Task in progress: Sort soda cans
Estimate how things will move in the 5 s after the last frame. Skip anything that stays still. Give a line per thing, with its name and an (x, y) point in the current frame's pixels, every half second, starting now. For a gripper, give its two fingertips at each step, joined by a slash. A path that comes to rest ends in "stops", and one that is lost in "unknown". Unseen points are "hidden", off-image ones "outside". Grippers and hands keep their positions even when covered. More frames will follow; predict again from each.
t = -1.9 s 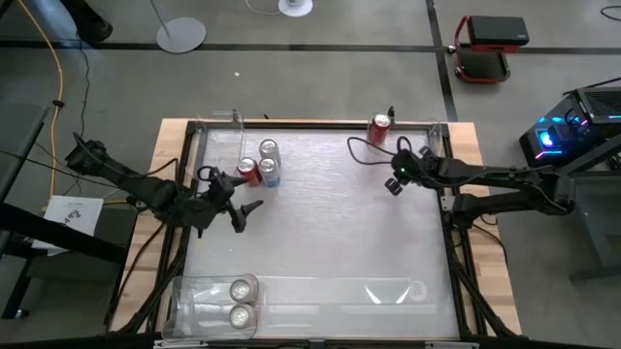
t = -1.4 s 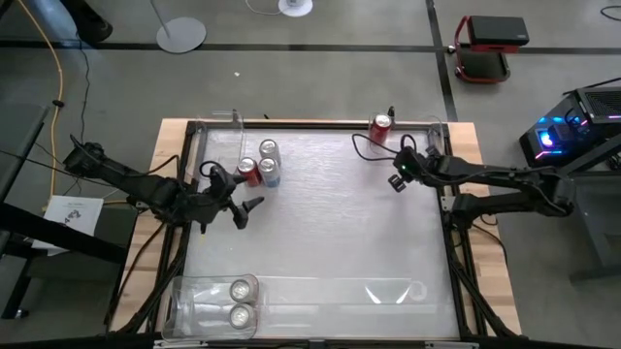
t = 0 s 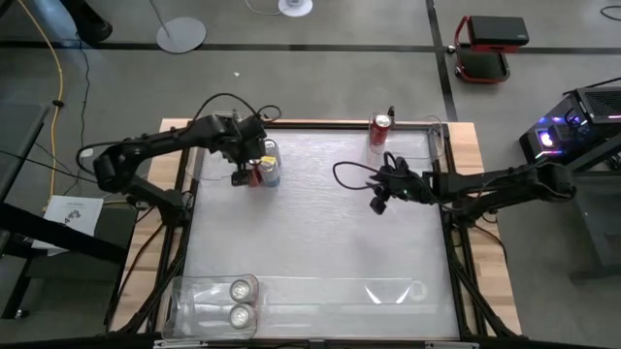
red soda can: (250, 173) (252, 177) (277, 205) (322, 211) (345, 200) stops
robot's left gripper: (248, 154)/(249, 174) (247, 161)/(248, 178) (259, 190)/(259, 207) (332, 204)/(326, 222) (346, 184)/(339, 202) (348, 183)/(341, 203) (347, 171)/(340, 192) (320, 165)/(317, 185) (304, 168)/(306, 190) (301, 176)/(303, 198) (301, 178)/(303, 200)
robot's right gripper: (365, 183)/(368, 178) (365, 186)/(367, 181) (363, 203)/(365, 197) (378, 210)/(378, 204) (383, 215)/(384, 210) (384, 213)/(386, 208) (382, 205)/(384, 198) (356, 198)/(362, 179) (341, 198)/(343, 178) stops

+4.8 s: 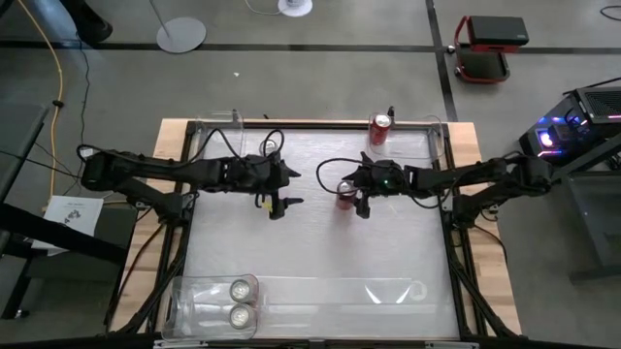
red soda can: (346, 196) (348, 194) (353, 186) (372, 160) (390, 135) (385, 138) (382, 139) (380, 141) stops
robot's right gripper: (340, 199)/(342, 183) (343, 195)/(345, 179) (345, 188)/(348, 173) (367, 159)/(375, 146) (387, 129)/(398, 120) (379, 133)/(389, 124) (375, 135)/(384, 127) (372, 139)/(381, 131) (371, 140)/(381, 131) (373, 136)/(384, 127) (375, 133)/(385, 121)

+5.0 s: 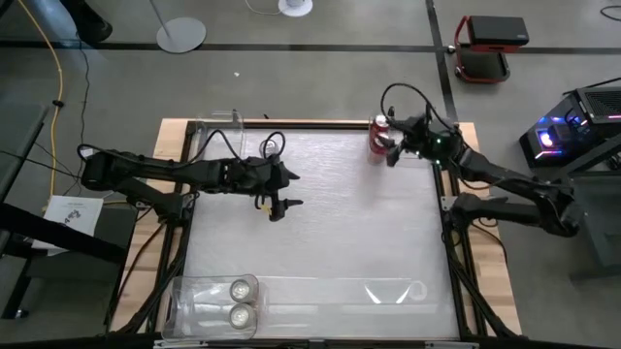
silver soda can: hidden hidden (270, 173) (270, 173) (270, 173) (271, 171) (275, 170) (250, 147) (231, 154) (212, 161) (205, 166)
robot's left gripper: (300, 179)/(302, 201) (303, 201)/(306, 220) (272, 170)/(284, 188) (254, 154)/(270, 165) (263, 157)/(278, 169) (266, 160)/(280, 170) (272, 156)/(283, 168) (243, 124)/(258, 139) (198, 131)/(217, 138) (191, 149)/(209, 151) (193, 158)/(211, 159)
robot's right gripper: (375, 133)/(385, 121) (355, 166)/(362, 152) (356, 170)/(363, 155) stops

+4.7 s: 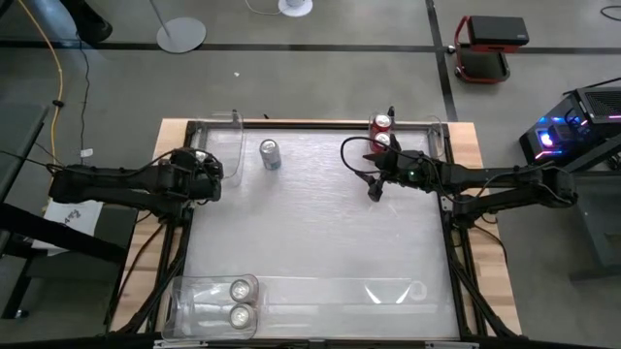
robot's left gripper: (191, 153)/(209, 154) (193, 159)/(211, 160) (194, 159)/(213, 160) (196, 160)/(215, 161) (198, 165)/(217, 165) (199, 164)/(218, 165) (198, 164)/(217, 165) (199, 164)/(219, 165) (197, 156)/(218, 159) (261, 140)/(275, 156) (271, 130)/(284, 146)

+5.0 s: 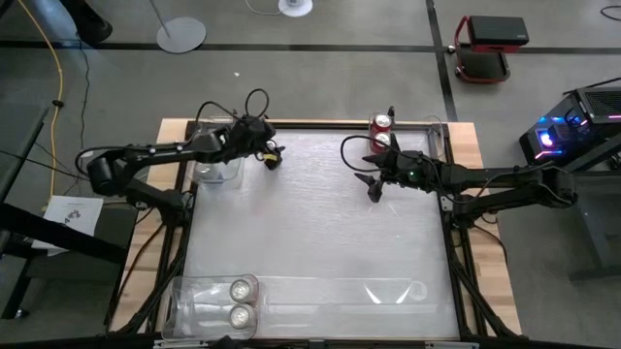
silver soda can: (270, 154) (270, 154) (269, 153) (267, 142) (235, 135) (226, 160) (226, 168) stops
robot's left gripper: (271, 130)/(284, 146) (262, 139)/(275, 154) (264, 141)/(273, 152) (261, 128)/(271, 141) (227, 118)/(241, 130) (214, 146)/(229, 156) (217, 158)/(232, 165) (222, 165)/(236, 173) (224, 154)/(237, 164) stops

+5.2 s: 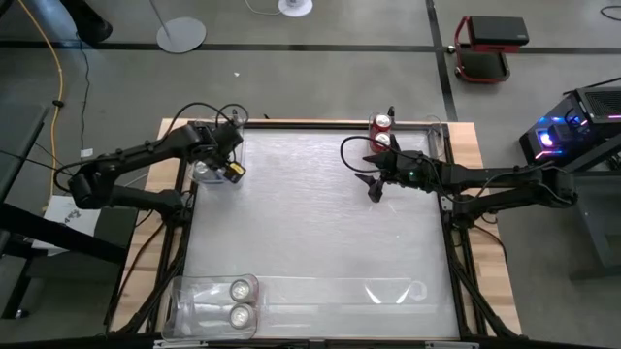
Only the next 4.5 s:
robot's left gripper: (221, 160)/(234, 170) (220, 163)/(234, 173) (220, 161)/(235, 172) (216, 129)/(231, 142) (238, 148)/(239, 164) (242, 161)/(242, 178) (239, 166)/(240, 183) (245, 180)/(245, 194) (248, 192)/(246, 203) (248, 201)/(248, 203)
robot's right gripper: (355, 174)/(362, 159) (355, 174)/(362, 159) (355, 174)/(362, 159) (364, 171)/(369, 156) (400, 186)/(398, 171) (405, 199)/(400, 183) (403, 199)/(401, 193) (400, 197)/(399, 197) (396, 200)/(396, 200) (395, 202)/(395, 202)

